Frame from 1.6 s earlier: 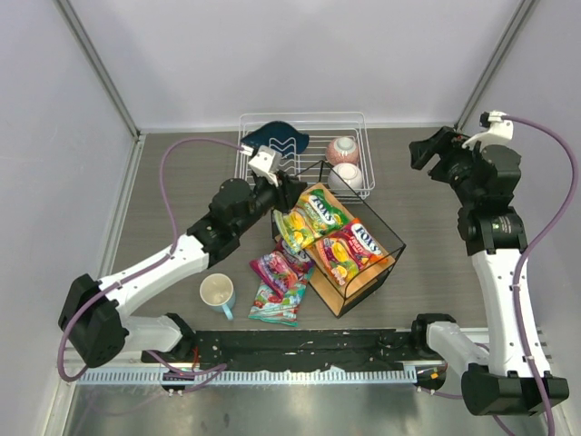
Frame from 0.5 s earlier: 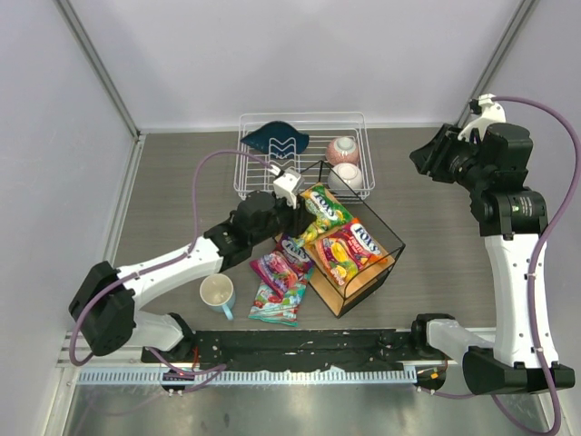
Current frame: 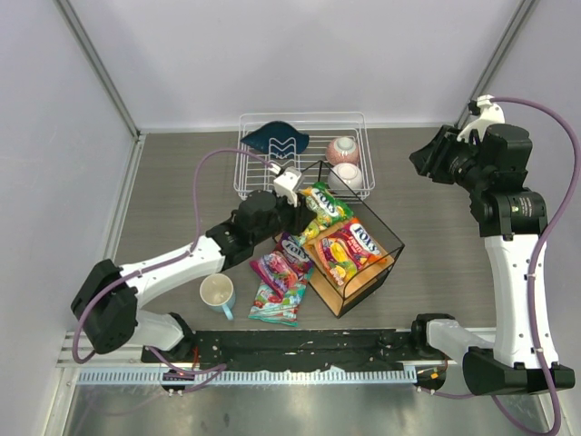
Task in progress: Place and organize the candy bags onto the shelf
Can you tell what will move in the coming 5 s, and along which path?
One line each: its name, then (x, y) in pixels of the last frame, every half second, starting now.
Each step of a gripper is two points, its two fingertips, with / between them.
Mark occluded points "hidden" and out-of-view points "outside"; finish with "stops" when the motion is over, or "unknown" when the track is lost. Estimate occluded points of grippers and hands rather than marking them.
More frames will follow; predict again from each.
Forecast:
robot's left gripper: (311, 210)/(315, 213) (298, 204)/(305, 208) (293, 213)/(300, 217) (290, 213)/(297, 217) (297, 219)/(303, 222) (355, 232)/(360, 237) (374, 246)/(378, 250) (373, 252)/(377, 256) (374, 243)/(378, 248) (314, 209)/(321, 216) (295, 217)/(303, 224)
robot's right gripper: (412, 156)/(425, 158) (415, 146)/(420, 147) (386, 161)/(386, 161) (362, 181)/(362, 181) (387, 202)/(387, 202) (417, 195)/(417, 195) (430, 195)/(430, 195) (424, 193)/(424, 193) (400, 192)/(418, 196) (371, 210)/(397, 211) (375, 211)/(400, 215)

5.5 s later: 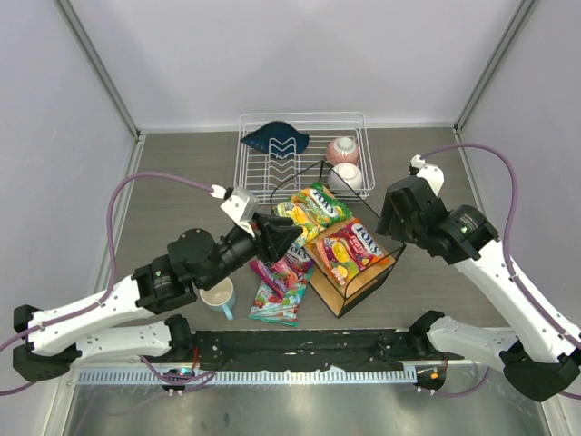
green and yellow candy bag: (314, 214) (319, 214) (322, 214) (326, 214) stops
red and orange candy bag: (350, 252) (359, 248) (369, 241) (378, 235) stops
black wire shelf with wooden boards: (338, 240) (343, 238) (349, 234) (354, 230) stops
robot's left gripper: (294, 221)/(303, 228) (294, 222)/(303, 229) (292, 223)/(301, 230) (287, 222)/(296, 229) (283, 222)/(294, 229) (250, 229)/(281, 245) (237, 236)/(269, 247) (248, 263)/(279, 273) (254, 266)/(284, 270) (257, 268)/(285, 268) (262, 272)/(286, 268)
robot's right gripper: (382, 224)/(405, 228) (391, 220)/(414, 225) (397, 211)/(421, 214) (397, 198)/(421, 199) (383, 183)/(407, 182) (373, 168)/(395, 166) (341, 220)/(355, 216) (355, 221)/(367, 217) stops

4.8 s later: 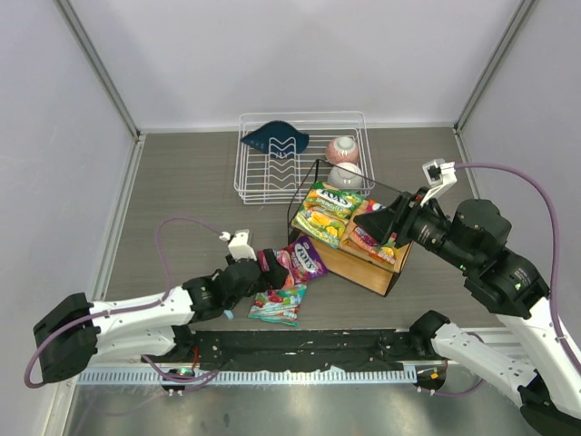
red and orange candy bag: (381, 233) (381, 233) (381, 233) (381, 233) (381, 233) (381, 233) (381, 233) (381, 233) (381, 233) (371, 237) (367, 242)
purple and pink candy bag: (293, 264) (294, 264) (297, 265) (301, 266) (306, 267) (310, 267) (310, 268) (309, 270) (309, 270) (305, 269) (303, 268)
robot's left gripper: (262, 272)/(287, 270) (263, 278)/(285, 271) (270, 275)/(289, 267) (277, 271)/(287, 266) (287, 270)/(292, 268) (290, 272)/(295, 270) (289, 274)/(294, 272) (280, 275)/(285, 273) (279, 275)/(284, 273) (276, 275)/(281, 273) (272, 274)/(277, 272)
robot's right gripper: (354, 216)/(368, 212) (354, 218)/(368, 214) (359, 221)/(373, 217) (359, 227)/(373, 222) (358, 230)/(373, 225) (352, 216)/(372, 210) (358, 189)/(384, 174) (362, 175)/(382, 159) (362, 183)/(374, 172) (365, 186)/(368, 184) (368, 194)/(368, 194)

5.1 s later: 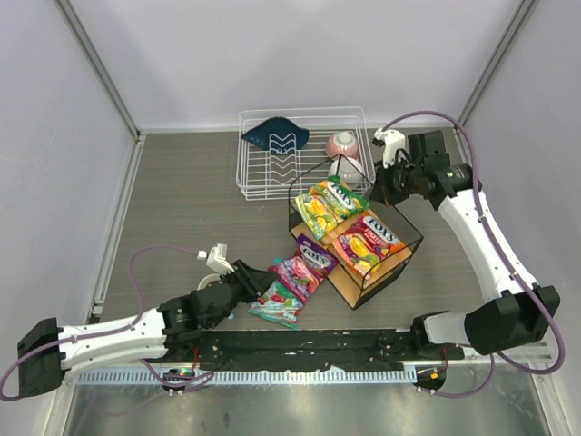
green and yellow candy bag: (330, 205) (342, 201) stops
light blue mug: (215, 292) (215, 292) (210, 293) (208, 293) (202, 295) (192, 299) (184, 300) (179, 300) stops
robot's left gripper: (271, 275)/(276, 273) (270, 275)/(275, 272) (263, 277)/(278, 271) (266, 283)/(282, 277) (257, 289)/(276, 283) (239, 295)/(261, 290) (230, 294)/(252, 287) (262, 288)/(284, 281) (273, 284)/(293, 276) (261, 283)/(278, 274) (260, 277)/(277, 268)
robot's right gripper: (373, 196)/(374, 196) (385, 205)/(386, 205) (383, 204)/(389, 204) (385, 197)/(393, 197) (384, 194)/(393, 194) (382, 194)/(391, 194) (380, 198)/(389, 198) stops

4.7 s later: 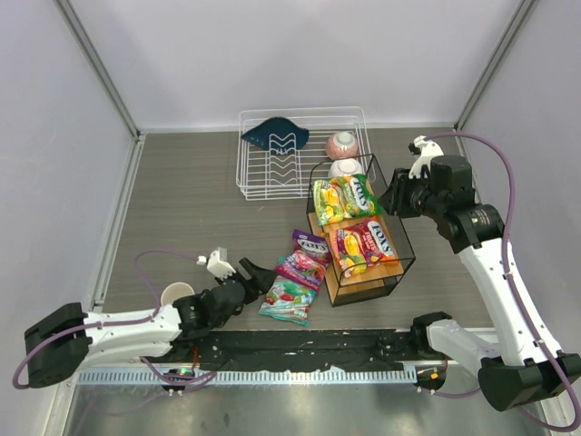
purple and pink candy bag: (305, 261) (305, 261) (305, 261) (305, 261) (305, 261) (310, 257) (311, 259) (312, 263) (320, 267) (340, 277) (353, 281)
robot's left gripper: (259, 280)/(275, 271) (261, 281)/(280, 272) (270, 276)/(288, 268) (273, 278)/(291, 270) (283, 275)/(299, 268) (296, 272)/(308, 262) (302, 269)/(307, 263) (298, 274)/(300, 273) (310, 275)/(311, 275) (327, 281)/(328, 281) (334, 281)/(335, 281)

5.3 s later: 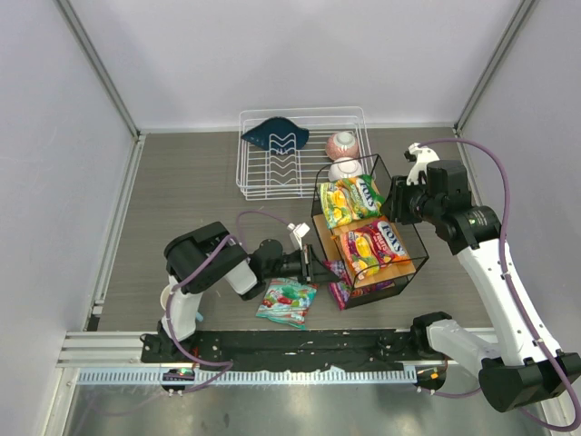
robot's left gripper: (338, 279)/(339, 279) (343, 273)/(344, 272) (345, 271)/(346, 271) (344, 272)/(345, 272) (345, 273)/(345, 273) (343, 276)/(344, 276) (345, 280)/(345, 280) (343, 285)/(346, 283) (340, 285)/(346, 281) (331, 271)/(341, 272) (298, 271)/(316, 274)
robot's right gripper: (382, 209)/(393, 207) (382, 210)/(393, 209) (396, 191)/(412, 190) (396, 204)/(414, 203) (393, 207)/(410, 206) (392, 209)/(409, 208) stops

